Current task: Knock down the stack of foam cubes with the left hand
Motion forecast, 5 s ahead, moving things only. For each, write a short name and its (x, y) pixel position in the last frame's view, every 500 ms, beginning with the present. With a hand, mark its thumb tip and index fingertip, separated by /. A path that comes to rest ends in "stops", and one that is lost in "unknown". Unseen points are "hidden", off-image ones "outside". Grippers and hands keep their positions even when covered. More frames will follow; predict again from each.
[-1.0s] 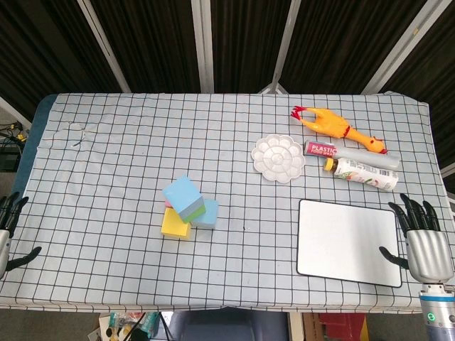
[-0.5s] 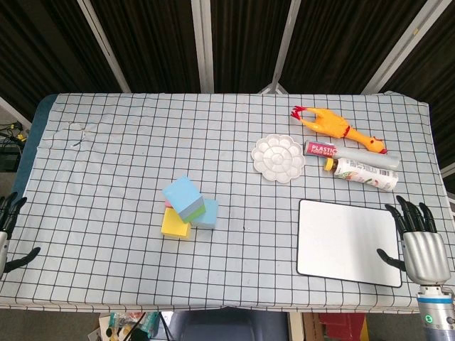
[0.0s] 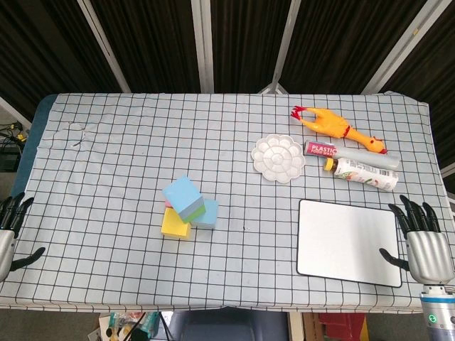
pink foam cube: (178, 200) (178, 200) (178, 200) (178, 200) (178, 200) (178, 200) (179, 200) (186, 196) (185, 185) (155, 167) (131, 157)
yellow foam cube: (176, 224) (176, 224) (176, 224) (176, 224) (176, 224) (176, 224) (178, 224) (187, 225) stops
green foam cube: (188, 206) (188, 206) (188, 206) (188, 206) (188, 206) (188, 206) (190, 207) (199, 209) hidden (210, 238) (206, 247)
blue foam cube: (183, 197) (183, 197) (183, 197) (183, 197) (183, 197) (183, 197) (186, 198) (196, 202) (205, 220) (215, 268) (220, 290)
blue foam cube: (205, 214) (205, 214) (205, 214) (205, 214) (205, 214) (205, 214) (207, 214) (216, 212) stops
left robot hand: (44, 249)/(33, 199) (58, 253)/(53, 202) (86, 254)/(87, 203) (112, 244)/(119, 195) (137, 225)/(146, 178) (157, 216)/(166, 170) (167, 214)/(177, 170) (180, 211)/(191, 173) (179, 199)/(189, 171) (150, 180)/(158, 152) (127, 171)/(132, 144)
right robot hand: (380, 249)/(390, 205) (380, 249)/(389, 205) (378, 250)/(386, 205) (376, 250)/(383, 206) (376, 250)/(382, 206) (377, 249)/(384, 205) (377, 249)/(384, 205) (377, 249)/(384, 205) (376, 249)/(383, 206) (373, 251)/(379, 207) (369, 253)/(374, 209)

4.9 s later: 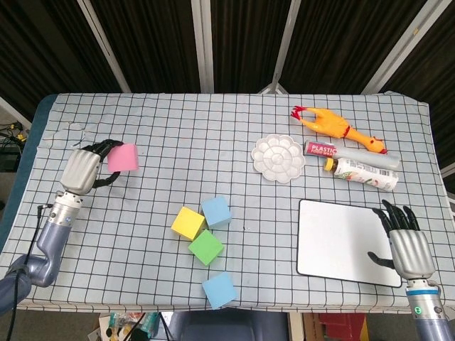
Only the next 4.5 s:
pink foam cube: (123, 158) (161, 156) (175, 159) stops
yellow foam cube: (188, 224) (188, 224) (188, 224) (188, 224) (188, 224) (188, 224) (187, 216) (141, 202) (143, 195) (144, 192)
left robot hand: (119, 171)/(124, 144) (158, 168)/(163, 141) (168, 190)/(178, 148) (151, 224)/(167, 181) (170, 235)/(189, 191) (180, 239)/(200, 198) (181, 228)/(197, 193) (137, 215)/(150, 178) (124, 220)/(137, 174) (77, 233)/(78, 182)

